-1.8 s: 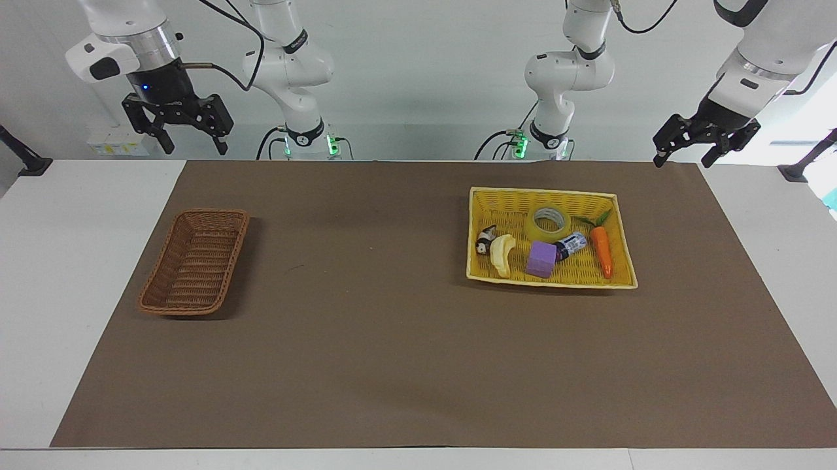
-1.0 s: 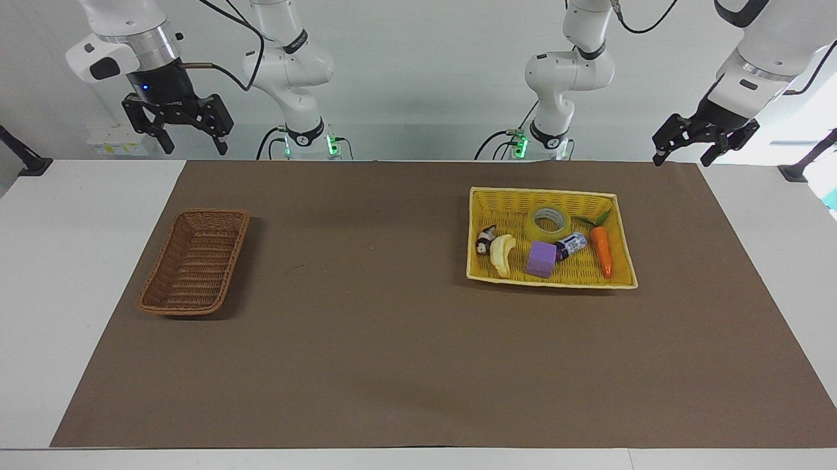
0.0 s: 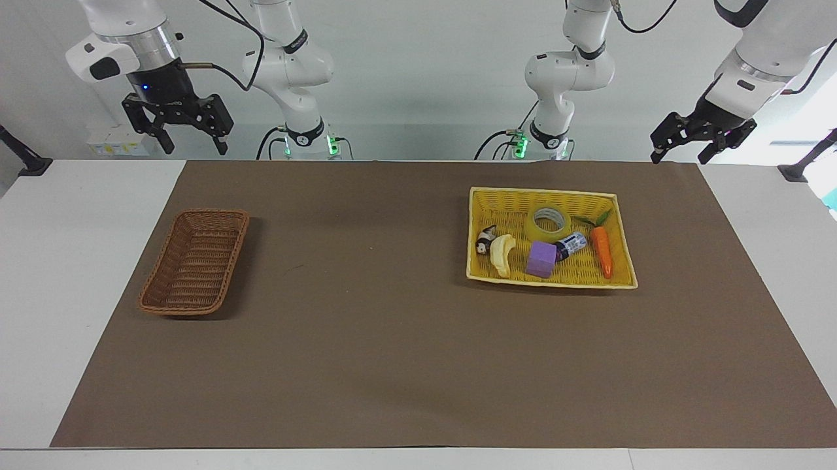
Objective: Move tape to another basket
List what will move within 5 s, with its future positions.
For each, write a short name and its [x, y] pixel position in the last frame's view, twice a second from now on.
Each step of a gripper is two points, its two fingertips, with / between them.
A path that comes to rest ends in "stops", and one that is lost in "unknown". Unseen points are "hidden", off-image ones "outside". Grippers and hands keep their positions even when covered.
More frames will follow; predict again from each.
yellow tape roll: [548, 223] [548, 223] [548, 223] [548, 223] [548, 223] [548, 223] [548, 223] [547, 222] [548, 220] [530, 210] [492, 197]
robot's left gripper: [657, 160]/[701, 160] [653, 160]/[696, 160] [639, 160]/[680, 160] [613, 172]/[652, 173] [586, 187]/[622, 189] [565, 201]/[600, 202] [552, 217]/[584, 217] [549, 223]/[564, 222] [557, 224]/[565, 224] [558, 213]/[566, 212] [506, 201]/[514, 200]
robot's right gripper: [172, 150]/[222, 151] [172, 150]/[222, 151] [172, 150]/[222, 151] [172, 150]/[222, 151] [172, 150]/[222, 151] [172, 150]/[222, 151] [172, 150]/[222, 151] [172, 150]/[222, 151] [171, 150]/[221, 151] [169, 150]/[219, 151] [200, 155]/[250, 151]

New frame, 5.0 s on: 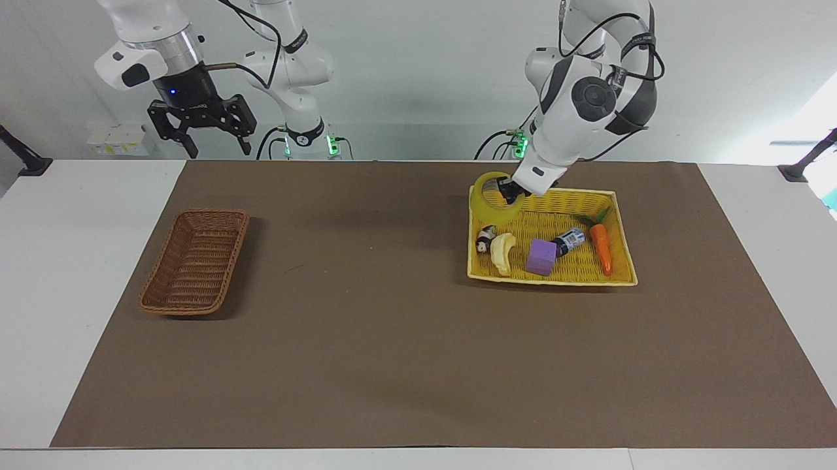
yellow tape roll: [494, 197] [443, 185] [401, 177] [377, 179] [366, 180] [361, 177] [345, 171] [298, 170] [242, 192] [207, 235] [202, 252]
robot's left gripper: [508, 202]/[516, 201] [450, 187]/[459, 186] [409, 181]/[418, 181] [384, 185]/[392, 186] [374, 186]/[381, 187] [368, 181]/[376, 183] [370, 162]/[395, 168] [409, 161]/[437, 165] [473, 187]/[506, 191] [552, 206]/[589, 210] [623, 209]/[664, 209]
robot's right gripper: [198, 154]/[247, 151] [269, 165]/[313, 153] [313, 178]/[352, 163] [335, 178]/[371, 161] [326, 180]/[361, 166] [345, 174]/[360, 168] [340, 175]/[342, 174] [291, 177]/[292, 177] [229, 189]/[229, 189] [201, 245]/[202, 245] [197, 257]/[198, 257]

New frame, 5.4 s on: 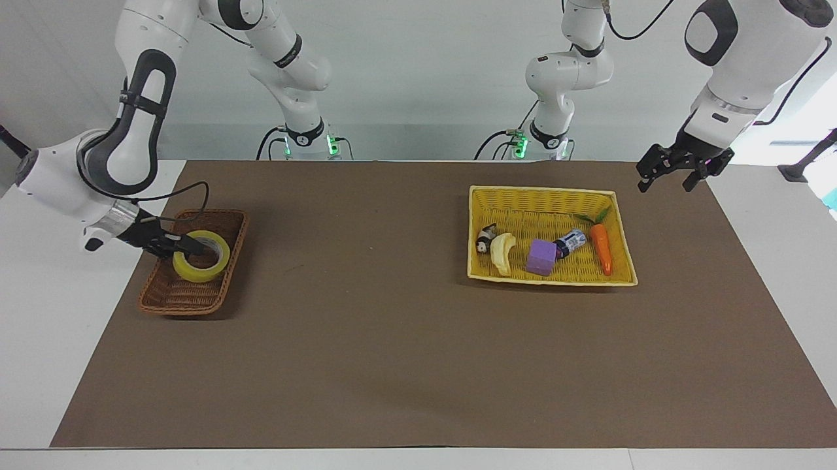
robot's left gripper: [643, 190]/[685, 188] [652, 164]/[695, 163] stops
robot's right gripper: [195, 259]/[196, 259] [184, 261]/[203, 259] [145, 263]/[178, 257] [132, 260]/[175, 252] [174, 227]/[220, 224] [210, 203]/[255, 204] [198, 159]/[244, 160] [193, 149]/[239, 151] stops

